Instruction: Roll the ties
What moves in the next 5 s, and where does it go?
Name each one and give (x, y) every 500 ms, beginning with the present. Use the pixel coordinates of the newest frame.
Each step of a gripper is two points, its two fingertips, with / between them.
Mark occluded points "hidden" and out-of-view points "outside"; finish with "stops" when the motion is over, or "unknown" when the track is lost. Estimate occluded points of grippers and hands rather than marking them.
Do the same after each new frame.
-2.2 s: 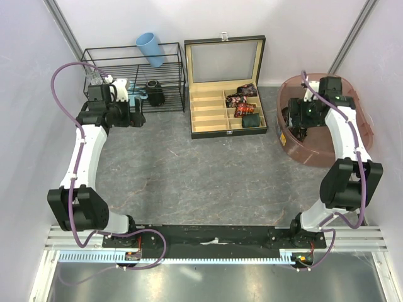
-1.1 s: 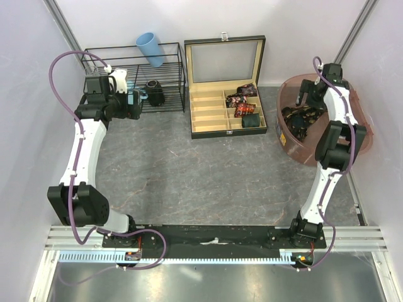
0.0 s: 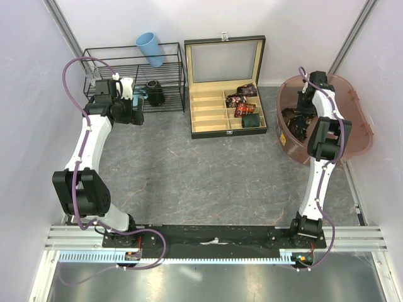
black floral tie: (299, 122) (323, 95) (277, 101) (266, 127) (304, 171) (308, 166) (301, 152) (267, 154) (233, 164) (229, 172) (238, 178)
pink translucent tub: (324, 120) (324, 120) (324, 120) (324, 120) (324, 120) (322, 111) (318, 101) stops
robot's left gripper: (122, 117)/(143, 119) (124, 116)/(144, 119) (126, 115)/(145, 118) (125, 119)/(145, 123) (127, 125)/(147, 128) (129, 124)/(148, 128) (130, 125)/(149, 129) (134, 124)/(152, 129) (142, 129)/(158, 137) (149, 134)/(162, 147) (181, 163)/(182, 180)
robot's right gripper: (299, 116)/(299, 116) (327, 81)/(327, 81) (302, 38)/(302, 38) (264, 133)/(264, 133) (303, 169)/(303, 169) (314, 154)/(314, 154) (308, 136)/(308, 136) (246, 139)/(246, 139) (232, 156)/(232, 156) (243, 175)/(243, 160) (270, 168)/(276, 158)

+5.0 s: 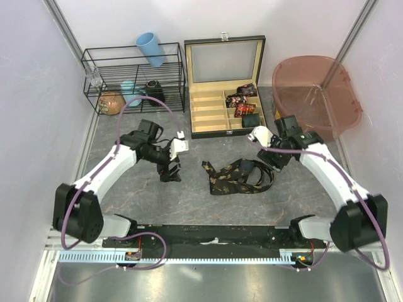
black floral tie: (238, 178) (238, 178) (238, 178) (238, 172) (239, 163) (255, 138) (291, 103) (272, 126) (253, 148) (234, 170) (230, 174)
robot's left gripper: (180, 162)/(181, 179) (207, 167)/(203, 184) (203, 157)/(202, 174) (202, 153)/(202, 170) (203, 147)/(204, 165) (202, 122)/(208, 142) (194, 110)/(203, 131) (176, 110)/(190, 128) (129, 122)/(148, 131) (161, 155)/(166, 170) (155, 156)/(163, 168)
robot's right gripper: (270, 168)/(277, 157) (260, 171)/(268, 163) (259, 171)/(261, 169) (258, 147)/(258, 147) (258, 133)/(258, 133) (266, 99)/(266, 99) (326, 62)/(326, 62) (288, 72)/(288, 72) (187, 155)/(196, 141) (256, 185)/(261, 171) (259, 201)/(260, 189)

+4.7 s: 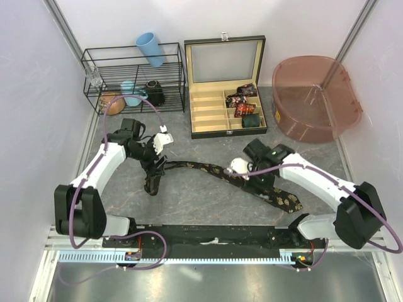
black floral tie: (228, 177) (232, 172) (235, 167) (236, 166) (236, 166) (236, 166) (236, 166) (236, 166) (238, 169) (241, 172) (238, 182)
robot's left gripper: (159, 159)/(164, 173) (155, 153)/(163, 165) (156, 152)/(163, 164) (157, 162)/(164, 179) (156, 167)/(164, 185) (157, 171)/(165, 188) (156, 170)/(164, 187) (156, 170)/(164, 186) (156, 170)/(163, 186) (155, 167)/(163, 183) (156, 179)/(157, 181)
robot's right gripper: (260, 198)/(263, 184) (260, 201)/(261, 192) (277, 181)/(279, 176) (280, 188)/(283, 179) (282, 180)/(282, 180) (277, 182)/(283, 167) (272, 186)/(276, 173) (273, 186)/(276, 177) (269, 179)/(274, 168) (270, 171)/(270, 171) (278, 193)/(278, 193)

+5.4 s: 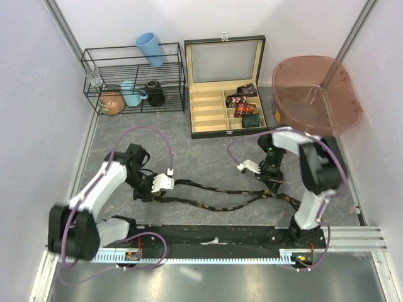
black floral tie: (230, 198) (227, 196) (225, 194) (223, 192) (220, 190) (218, 188) (215, 186) (213, 184) (210, 182) (208, 180) (206, 178)
robot's left gripper: (152, 199)/(152, 199) (154, 171)/(154, 187) (207, 163)/(203, 184) (226, 176)/(221, 196) (222, 191)/(222, 191) (217, 183)/(217, 183) (216, 185)/(216, 185) (213, 182)/(213, 182) (213, 181)/(213, 181) (212, 183)/(212, 185) (197, 167)/(198, 175)
robot's right gripper: (273, 196)/(273, 196) (268, 194)/(268, 194) (262, 197)/(262, 197) (258, 197)/(258, 197) (252, 194)/(252, 193) (262, 168)/(271, 156) (256, 191)/(263, 172) (260, 203)/(263, 183) (266, 186)/(266, 186) (269, 206)/(269, 206) (264, 199)/(264, 199)

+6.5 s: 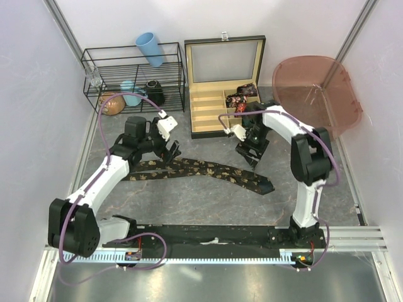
black floral tie: (198, 172) (205, 174) (211, 175) (218, 176) (225, 177) (228, 177) (229, 177) (240, 176) (257, 173) (266, 172) (269, 172)
robot's left gripper: (168, 136)/(181, 152) (170, 135)/(180, 150) (172, 165)/(172, 177) (174, 172)/(172, 182) (174, 176)/(173, 181) (177, 172)/(177, 172) (179, 164)/(179, 164) (178, 163)/(176, 179) (179, 152)/(180, 172) (180, 139)/(185, 159) (190, 125)/(196, 145)
robot's right gripper: (252, 170)/(258, 159) (252, 185)/(255, 176) (282, 183)/(283, 178) (284, 185)/(284, 182) (287, 188)/(287, 187) (289, 188)/(289, 187) (290, 188)/(290, 187) (295, 186)/(295, 185) (329, 177)/(329, 173) (336, 165)/(339, 144) (275, 141)/(284, 119)

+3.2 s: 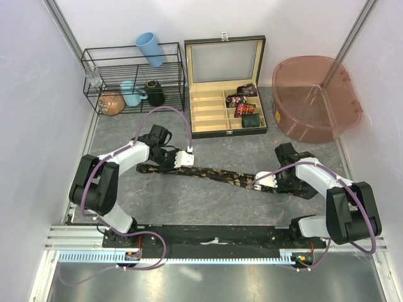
black floral tie: (230, 177) (249, 175) (261, 173) (269, 172) stops
robot's left gripper: (178, 166)/(177, 173) (179, 158)/(178, 177) (180, 148)/(182, 168) (180, 122)/(189, 142) (205, 149)/(205, 168) (209, 162)/(208, 179) (206, 169)/(204, 181) (206, 170)/(204, 179) (205, 168)/(203, 175) (200, 156)/(198, 174) (190, 128)/(196, 149)
robot's right gripper: (290, 188)/(290, 187) (310, 182)/(310, 181) (341, 175)/(340, 164) (324, 141)/(334, 120) (259, 150)/(268, 132) (250, 164)/(258, 153) (246, 174)/(254, 161) (249, 174)/(253, 163) (250, 178)/(253, 169) (244, 171)/(251, 158) (226, 113)/(240, 105)

